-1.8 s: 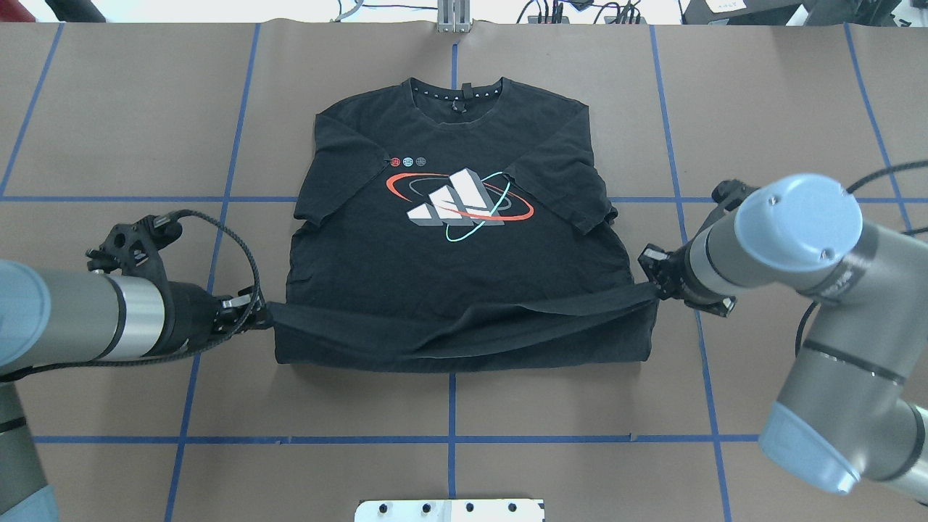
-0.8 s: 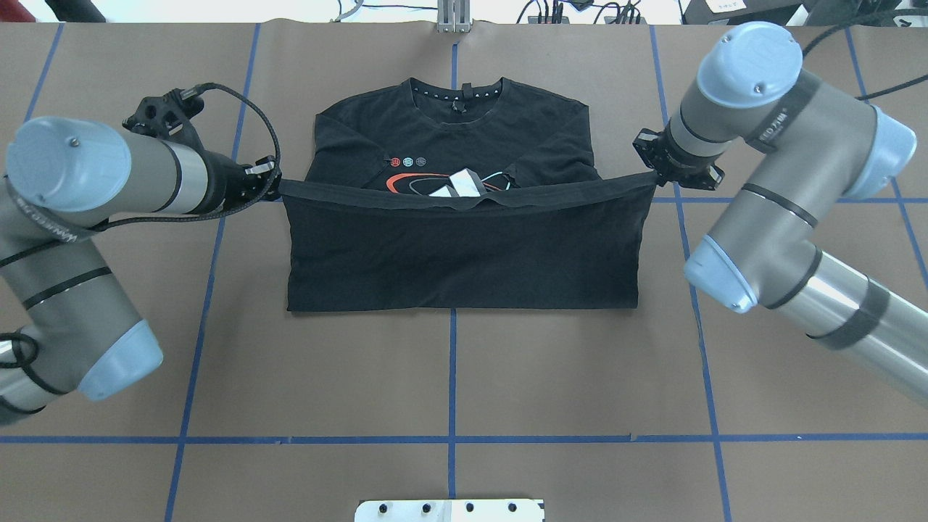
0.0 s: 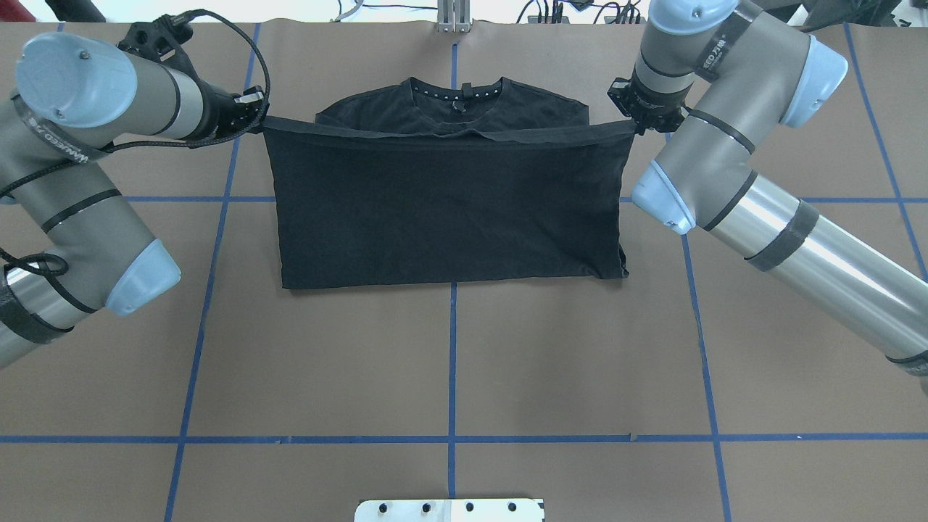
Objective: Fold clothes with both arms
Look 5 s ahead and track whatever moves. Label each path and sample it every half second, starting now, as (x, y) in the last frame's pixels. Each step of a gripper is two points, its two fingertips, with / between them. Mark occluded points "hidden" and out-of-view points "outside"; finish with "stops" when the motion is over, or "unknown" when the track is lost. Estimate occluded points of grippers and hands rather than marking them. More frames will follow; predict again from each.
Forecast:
robot's left gripper: (258, 126)/(259, 126) (267, 115)/(268, 115) (280, 112)/(280, 112) (280, 114)/(281, 114) (276, 117)/(277, 117) (266, 116)/(271, 114) (256, 110)/(267, 104) stops
robot's right gripper: (642, 131)/(642, 131) (632, 129)/(632, 129) (628, 133)/(628, 133) (628, 133)/(628, 133) (617, 123)/(618, 124) (600, 106)/(619, 116) (604, 134)/(629, 149) (603, 195)/(631, 218) (589, 238)/(616, 258) (591, 252)/(618, 270) (597, 261)/(619, 276)

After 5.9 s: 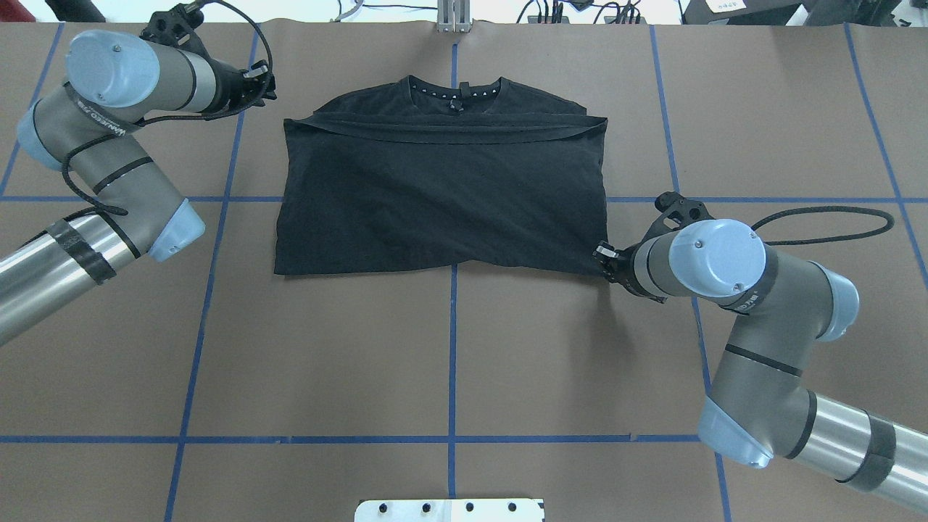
black t-shirt: (444, 181) (476, 225) (508, 268) (532, 314) (536, 331) stops
robot's left gripper: (262, 101)/(273, 94) (266, 103)/(276, 96) (277, 118)/(288, 111) (285, 138)/(295, 130) (293, 160)/(305, 149) (309, 236)/(336, 215) (316, 292)/(348, 272) (318, 300)/(347, 283) (317, 304)/(344, 289) (328, 300)/(340, 293) (335, 288)/(337, 288)
robot's right gripper: (612, 276)/(613, 276) (640, 299)/(640, 299) (654, 404)/(654, 405) outside (612, 516)/outside (614, 338)/(664, 385) (624, 237)/(668, 282) (614, 223)/(657, 267) stops

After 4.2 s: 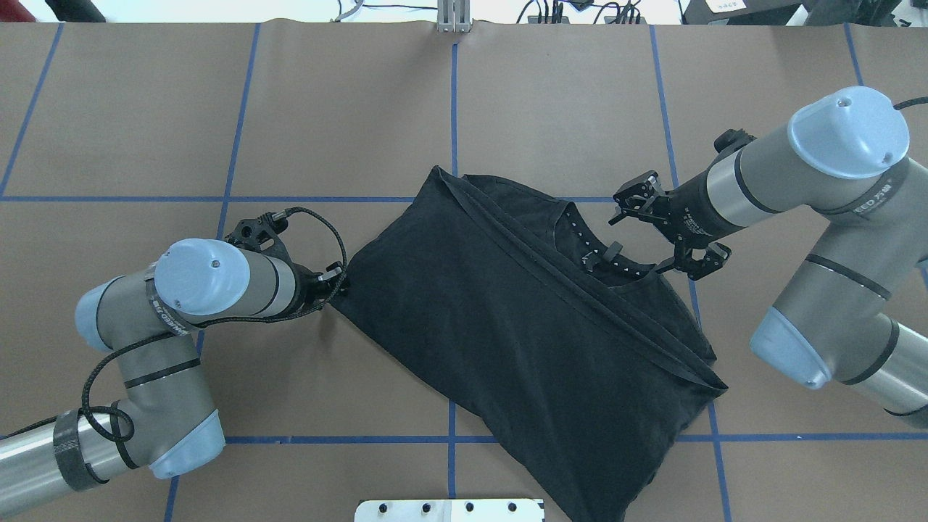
black t-shirt: (536, 331) (536, 330) (530, 324) (466, 282) (436, 247) (423, 219) (418, 215) stops
robot's left gripper: (319, 304)/(345, 290) (334, 296)/(336, 295) (328, 270)/(330, 269) (301, 160)/(303, 160) (321, 91)/(323, 90) (315, 64)/(317, 64) (297, 56)/(323, 48) (254, 82)/(298, 72) (219, 120)/(262, 108) (206, 137)/(251, 124) (205, 145)/(251, 130)
robot's right gripper: (615, 223)/(657, 267) (615, 223)/(658, 267) (620, 217)/(662, 261) (623, 212)/(665, 256) (622, 209)/(664, 253) (621, 203)/(662, 247) (594, 187)/(634, 231) (525, 227)/(572, 263) (485, 280)/(539, 292) (482, 310)/(524, 298) (476, 325)/(499, 309)

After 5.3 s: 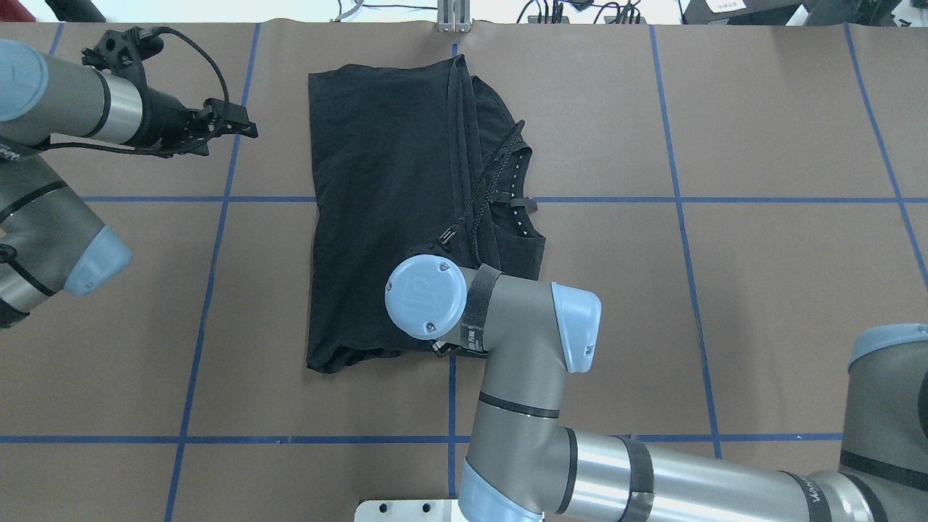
black t-shirt: (416, 213) (416, 213) (416, 213) (416, 213) (417, 214) (426, 223) (433, 230) stops
robot's right gripper: (475, 333)/(496, 316) (475, 335)/(490, 322) (480, 335)/(489, 326) (480, 338)/(489, 330) (485, 334)/(486, 334) (532, 336)/(532, 336) (547, 350)/(547, 349) (533, 352)/(552, 344) (525, 344)/(551, 343) (526, 338)/(554, 351) (526, 332)/(560, 356)

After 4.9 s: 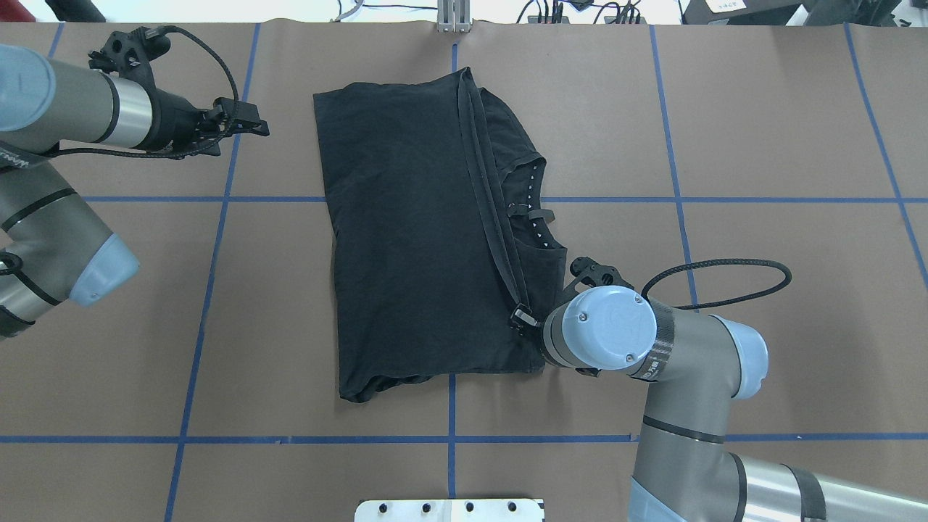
black t-shirt: (438, 235) (438, 235) (438, 235) (438, 235) (438, 235) (438, 235) (438, 235) (438, 235) (441, 250) (447, 273) (448, 276)
robot's left gripper: (221, 148)/(266, 130) (222, 149)/(268, 132) (225, 151)/(270, 133) (225, 151)/(270, 133) (226, 151)/(271, 133) (226, 152)/(271, 133) (226, 151)/(271, 132) (230, 154)/(275, 135) (266, 190)/(309, 163) (304, 293)/(343, 262) (315, 374)/(350, 346)
robot's right gripper: (526, 333)/(560, 355) (527, 326)/(559, 350) (527, 322)/(560, 348) (523, 323)/(556, 350) (524, 325)/(555, 351) (524, 327)/(550, 349) (532, 335)/(539, 341) (535, 337)/(536, 338) (533, 358)/(534, 359) (535, 395)/(536, 396) (538, 400)/(539, 400)

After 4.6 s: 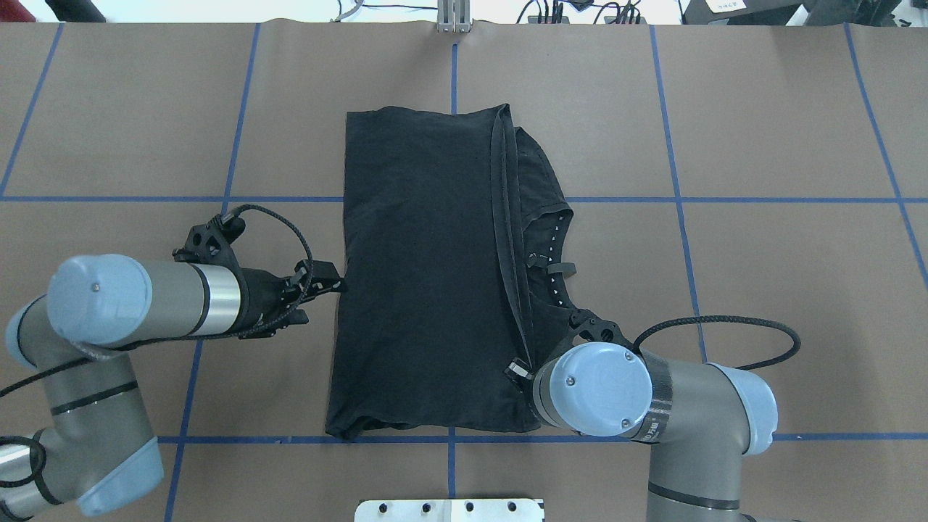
black t-shirt: (448, 276) (448, 276) (448, 277) (448, 277) (448, 277) (448, 277) (448, 277) (448, 277) (451, 285) (453, 276) (457, 247)
robot's left gripper: (306, 315)/(345, 285) (317, 383)/(352, 355) (330, 417)/(360, 392) (318, 431)/(347, 407) (317, 443)/(345, 422) (322, 451)/(347, 431) (336, 436)/(340, 432) (339, 428)/(340, 428) (329, 435)/(330, 434) (334, 427)/(334, 426) (348, 307)/(349, 307)
robot's right gripper: (535, 397)/(537, 398) (538, 400)/(539, 401) (538, 400)/(539, 401) (536, 400)/(537, 401) (536, 401)/(538, 401) (536, 401)/(537, 401) (536, 400)/(537, 401) (536, 399)/(537, 400) (546, 401)/(547, 402) (546, 382)/(547, 383) (554, 274)/(555, 275)

